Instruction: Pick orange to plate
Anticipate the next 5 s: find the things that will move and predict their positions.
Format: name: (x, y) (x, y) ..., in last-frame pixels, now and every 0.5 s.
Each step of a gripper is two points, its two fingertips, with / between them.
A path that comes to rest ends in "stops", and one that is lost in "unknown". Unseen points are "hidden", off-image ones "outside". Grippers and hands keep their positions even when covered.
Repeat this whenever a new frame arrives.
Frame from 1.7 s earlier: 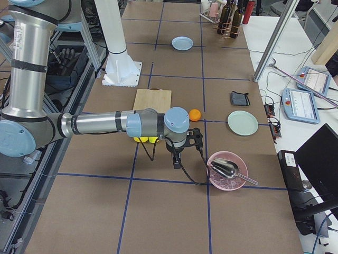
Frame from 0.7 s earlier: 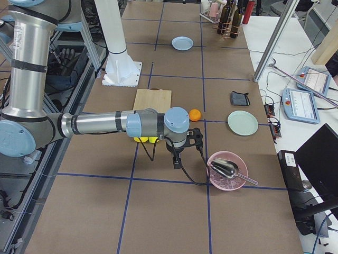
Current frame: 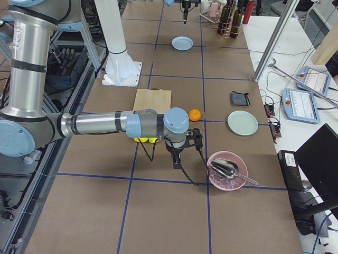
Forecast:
light blue plate: (182, 43) (182, 43) (182, 43) (182, 44) (181, 46) (181, 53) (181, 64) (182, 75) stops
left gripper: (177, 168)/(177, 162) (177, 168)/(177, 162) (178, 168)/(178, 162) (178, 167)/(178, 161) (178, 166)/(178, 161) (178, 163)/(178, 157) (178, 158)/(178, 152) (178, 152)/(178, 147) (179, 139)/(179, 133) (183, 130)/(183, 124) (189, 126)/(188, 119)
right gripper: (185, 24)/(185, 22) (185, 30)/(185, 28) (184, 37)/(184, 35) (184, 39)/(184, 37) (183, 40)/(183, 38) (182, 47)/(182, 45) (181, 57)/(181, 55) (180, 67)/(180, 65) (182, 60)/(182, 58) (183, 56)/(183, 53) (183, 55)/(183, 53)

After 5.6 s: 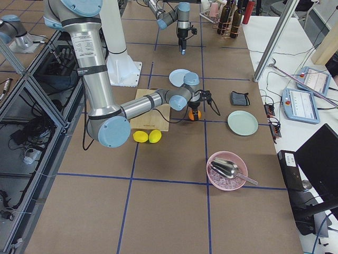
orange: (195, 115) (195, 115) (193, 109) (186, 89) (180, 74) (181, 75) (182, 76) (182, 76) (182, 76) hidden hidden
left gripper: (196, 120)/(195, 113) (196, 120)/(195, 114) (194, 115)/(193, 108) (186, 94)/(186, 88) (178, 80)/(179, 74) (179, 80)/(180, 75) (180, 81)/(182, 76) (180, 79)/(182, 74) (180, 75)/(182, 70) (188, 90)/(189, 85) (196, 107)/(196, 102)
right gripper: (183, 55)/(183, 52) (183, 55)/(183, 52) (183, 52)/(183, 50) (182, 44)/(182, 41) (183, 39)/(183, 37) (183, 39)/(183, 37) (183, 40)/(183, 37) (183, 39)/(183, 37) (183, 39)/(183, 37) (184, 25)/(184, 23) (186, 10)/(186, 8)

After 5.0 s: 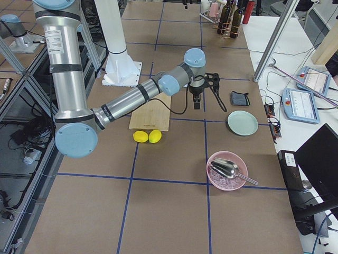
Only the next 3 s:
left gripper: (197, 109)/(197, 104) (192, 124)/(192, 118) (188, 138)/(188, 133) (184, 151)/(184, 145) (179, 151)/(179, 145) (176, 152)/(176, 146) (179, 151)/(179, 145)

